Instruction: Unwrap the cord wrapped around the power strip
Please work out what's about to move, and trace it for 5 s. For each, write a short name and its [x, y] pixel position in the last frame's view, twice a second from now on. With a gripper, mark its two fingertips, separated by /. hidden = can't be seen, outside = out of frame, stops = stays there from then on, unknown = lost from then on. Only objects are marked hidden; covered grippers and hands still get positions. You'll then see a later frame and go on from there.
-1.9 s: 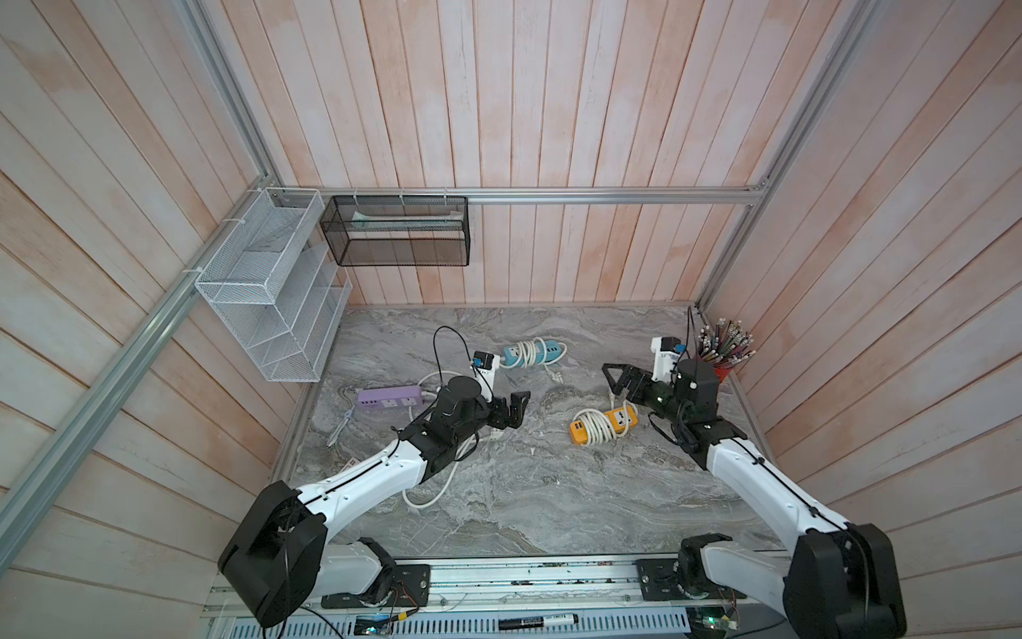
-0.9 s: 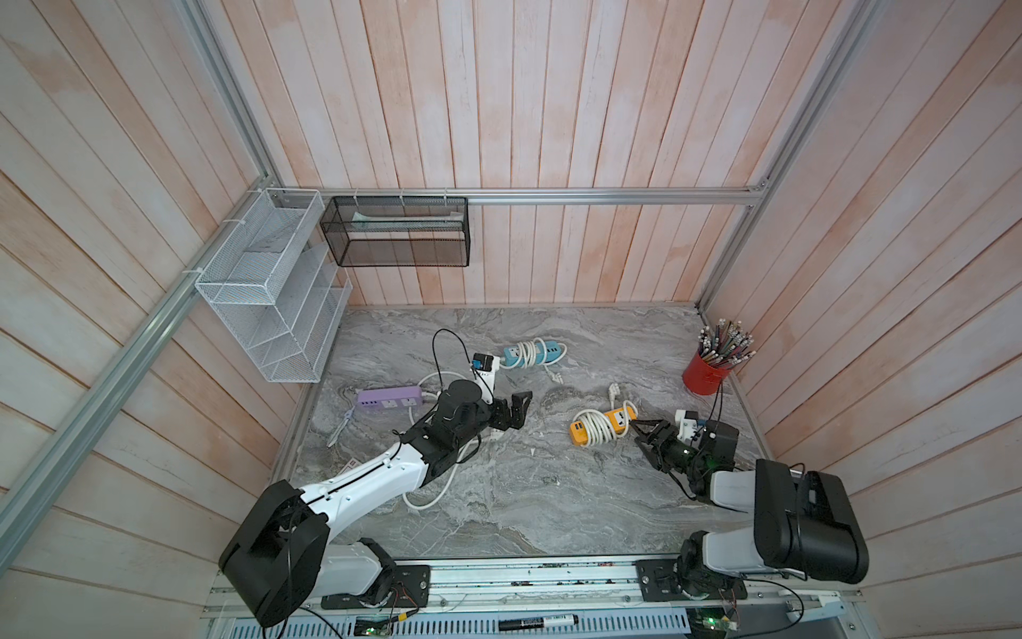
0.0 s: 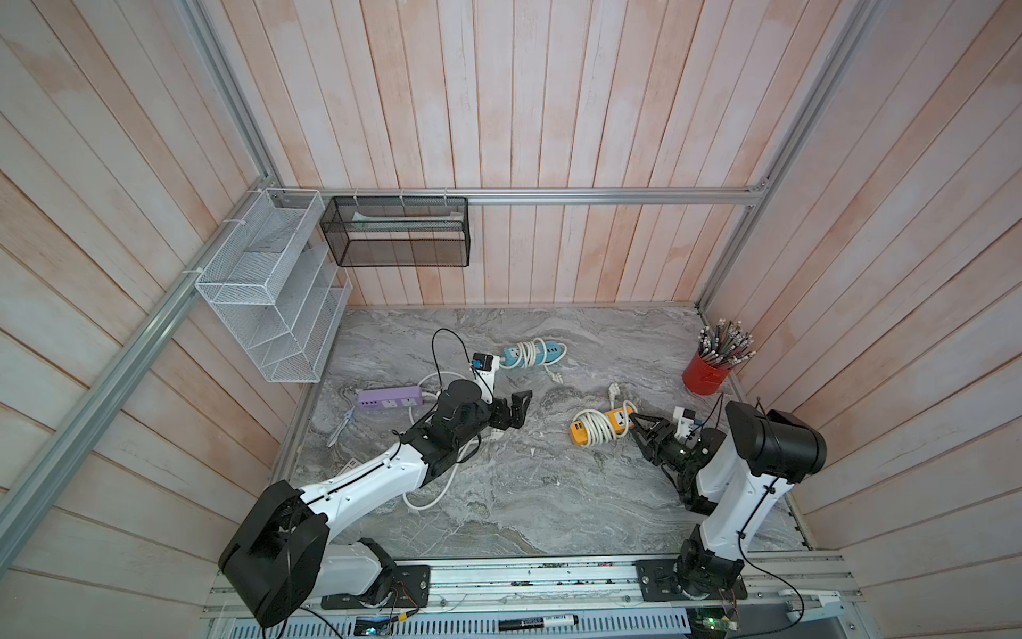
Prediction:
orange power strip: [604, 423] [597, 420] [597, 419] [600, 382] [593, 371] [591, 367] [582, 365] [579, 362] [574, 364] stops
orange strip's white cord: [599, 423] [594, 419] [594, 417] [578, 394] [544, 409] [538, 413] stops
robot's left gripper: [495, 385]/[531, 394] [495, 386]/[531, 394] [493, 389]/[529, 398] [505, 382]/[538, 396] [518, 377]/[546, 396] [521, 380]/[549, 398] [534, 375]/[553, 392] [538, 374]/[554, 390] [543, 376]/[550, 382] stops
robot's right gripper: [630, 416]/[630, 428] [624, 413]/[624, 417] [625, 408]/[625, 414] [637, 366]/[637, 370] [626, 364]/[623, 369] [626, 362]/[622, 367] [618, 356]/[613, 361] [614, 352]/[609, 355] [609, 349]/[605, 351] [607, 343]/[603, 344] [605, 342]/[602, 342]

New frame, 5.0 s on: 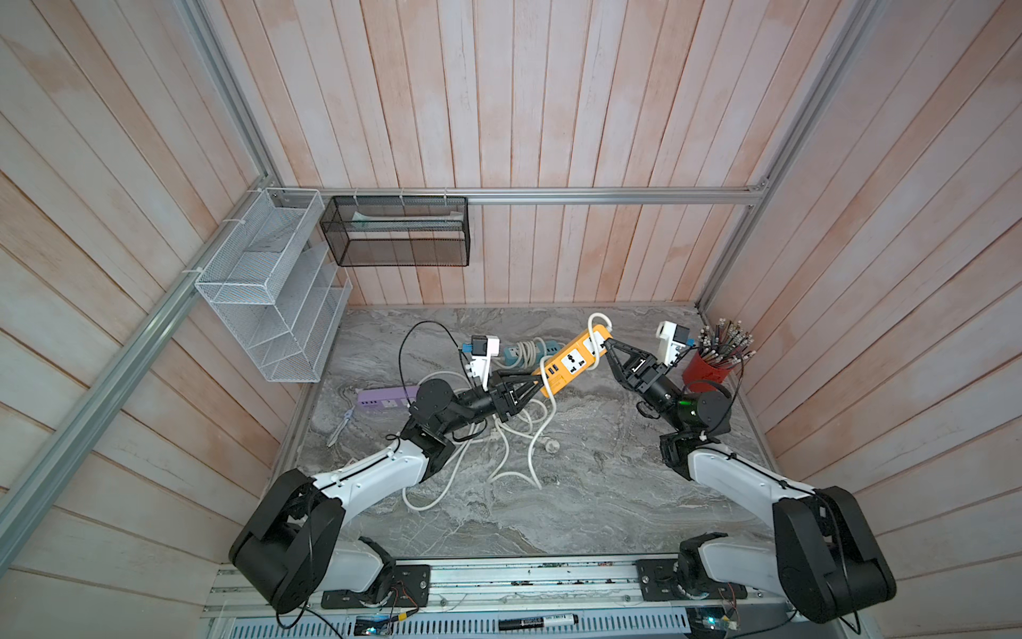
orange power strip: [570, 361] [573, 363] [573, 361] [584, 355] [599, 345] [610, 337] [616, 337] [619, 341] [626, 334] [620, 322] [620, 349]
orange strip's white cord: [533, 420] [533, 423] [532, 423] [533, 422] [536, 415] [539, 410] [540, 407] [540, 407] [540, 407] [539, 402] [524, 399]
robot's left gripper: [541, 374]/[545, 379] [541, 375]/[545, 380] [539, 375]/[543, 380] [536, 371]/[548, 388] [555, 392]/[566, 417] [544, 378]/[568, 402] [579, 407]/[579, 408] [531, 364]/[532, 365] [559, 398]/[560, 399] [571, 424]/[572, 426] [498, 351]/[500, 352]
robot's right gripper: [605, 342]/[602, 342] [594, 349]/[588, 352] [591, 350]/[588, 350] [606, 345]/[603, 347] [635, 329]/[634, 330] [638, 327]/[636, 329] [636, 326]/[634, 327] [638, 340]/[637, 339] [653, 326]/[651, 325] [637, 317]/[640, 317] [639, 349]/[643, 347]

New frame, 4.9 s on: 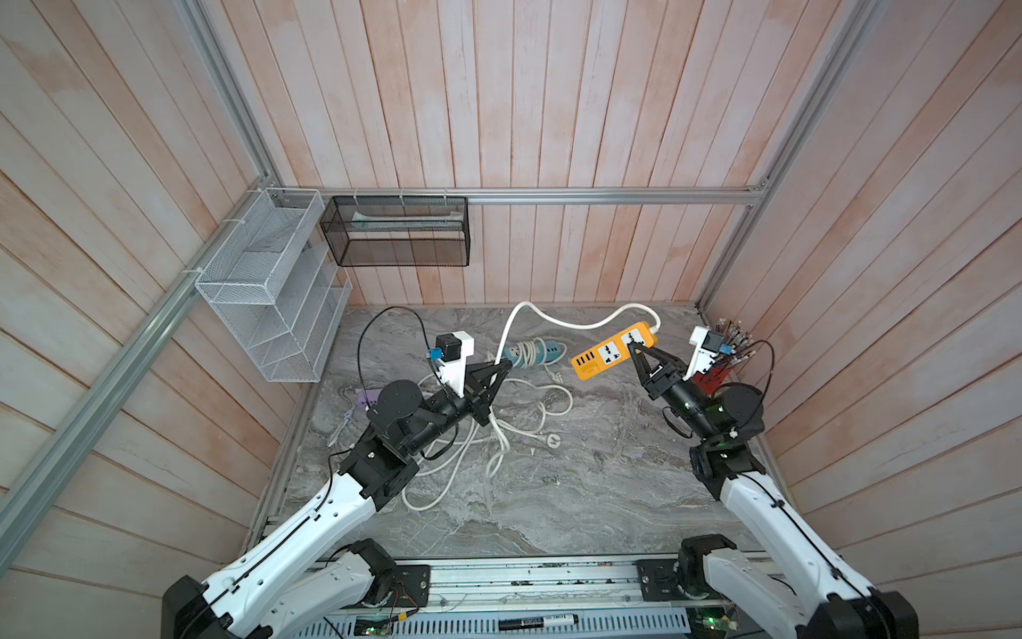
orange power strip: [613, 351] [648, 337] [667, 334] [657, 351] [640, 390] [629, 426] [620, 433] stops
orange strip's white cord: [522, 399] [531, 395] [538, 403] [540, 420] [537, 426] [534, 431] stops
robot's left gripper: [510, 363]/[511, 364] [496, 339]/[498, 339] [562, 398]/[564, 399] [562, 425]/[563, 425] [535, 380]/[557, 390] [517, 362]/[551, 376] [492, 356]/[527, 366] [471, 353]/[507, 358] [464, 343]/[496, 343] [485, 321]/[500, 320] [510, 298]/[510, 298]
robot's right gripper: [632, 343]/[637, 343] [661, 346]/[665, 344] [690, 326]/[696, 329] [681, 331]/[684, 336] [656, 376]/[661, 381] [640, 420]/[646, 427] [629, 417]/[636, 426] [637, 411]/[658, 434] [623, 346]/[640, 363] [586, 332]/[599, 344] [600, 347]/[616, 354]

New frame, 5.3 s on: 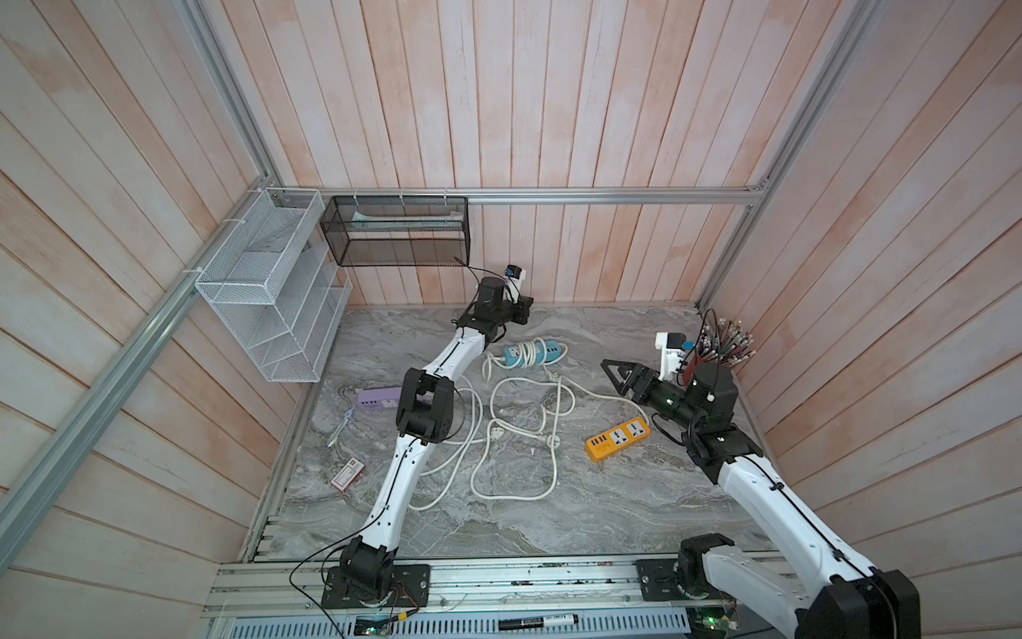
blue power strip with white cord: [532, 353] [532, 357] [533, 364] [535, 369] [535, 369] [535, 369] [536, 370] [537, 372] [539, 375] [540, 373] [546, 364]
robot's left gripper: [533, 300]/[534, 300] [538, 329]/[538, 329] [541, 344]/[542, 345] [501, 325]/[522, 326] [499, 361]/[518, 353] [505, 370]/[518, 360] [512, 374]/[519, 368] [520, 379]/[527, 373] [525, 381]/[528, 378] [523, 380]/[527, 378] [528, 371]/[530, 369]

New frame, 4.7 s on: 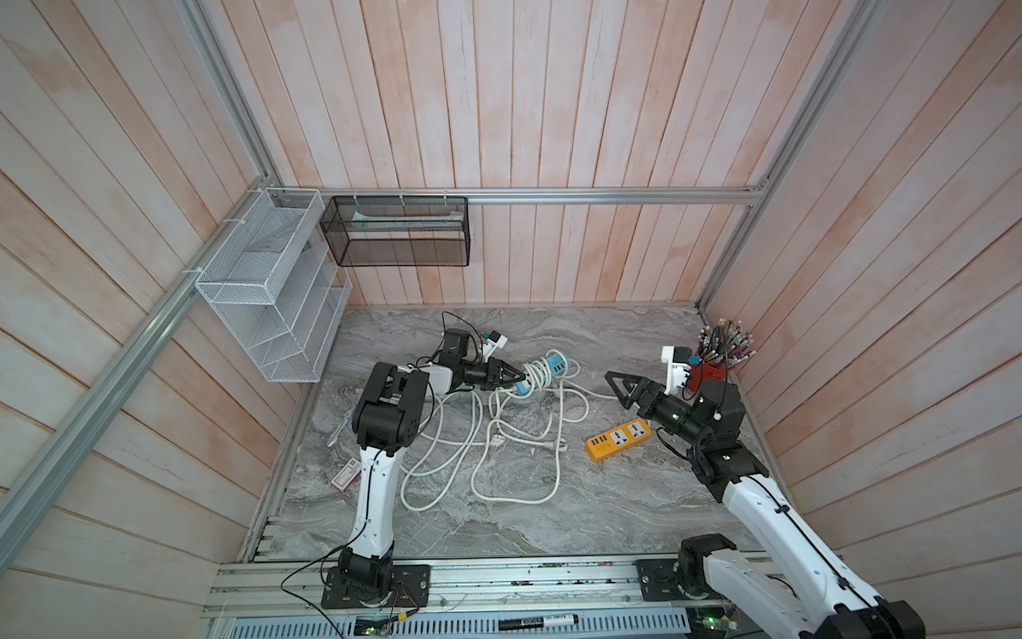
blue power strip with white cord: [540, 372] [548, 356] [549, 336] [548, 326] [558, 326] [564, 333] [559, 344] [560, 353] [564, 358] stops
robot's left gripper: [523, 380]/[526, 377] [530, 366]/[532, 364] [530, 345]/[532, 343] [526, 338]/[528, 336] [533, 335]/[535, 333] [536, 342]/[539, 340] [533, 354]/[537, 352] [532, 361]/[536, 360] stops
robot's right gripper: [608, 374]/[624, 380] [608, 373]/[623, 379] [610, 369]/[628, 375] [616, 355]/[636, 360] [598, 367]/[629, 358] [584, 365]/[614, 348] [584, 369]/[614, 348] [634, 333]/[639, 335] [606, 343]/[604, 348] [590, 343]/[589, 346] [591, 341]/[590, 342]

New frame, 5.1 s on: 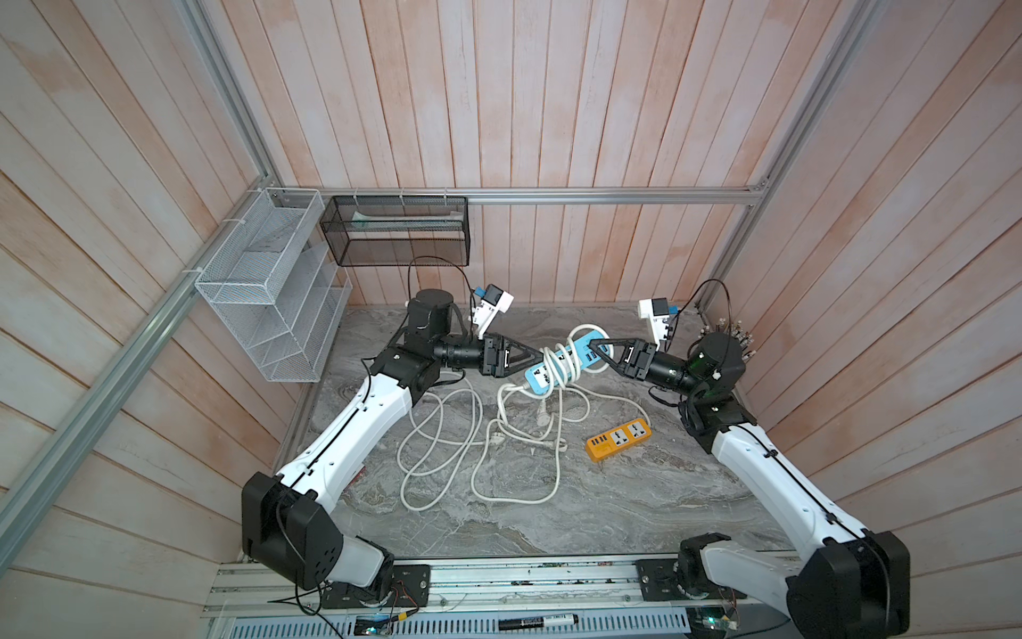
blue power strip with white cord: [565, 363] [579, 354] [592, 347] [604, 344] [611, 340] [617, 336] [621, 333] [606, 341] [599, 345] [588, 342] [564, 336]
robot's left gripper: [530, 353]/[542, 358] [490, 331]/[517, 339] [530, 362]/[556, 369] [510, 358]/[545, 365] [535, 363]/[566, 374] [584, 386]/[606, 397] [568, 360]/[589, 367] [559, 347]/[576, 353] [553, 344]/[563, 348] [553, 344]/[557, 345] [526, 335]/[531, 335]
robot's right gripper: [591, 343]/[591, 344] [607, 346]/[608, 349] [621, 333]/[621, 336] [635, 326]/[636, 328] [656, 324]/[657, 327] [655, 320]/[654, 323] [659, 320]/[655, 322] [642, 329]/[637, 330] [630, 334]/[626, 334] [625, 332]/[621, 333] [617, 337]/[621, 342]

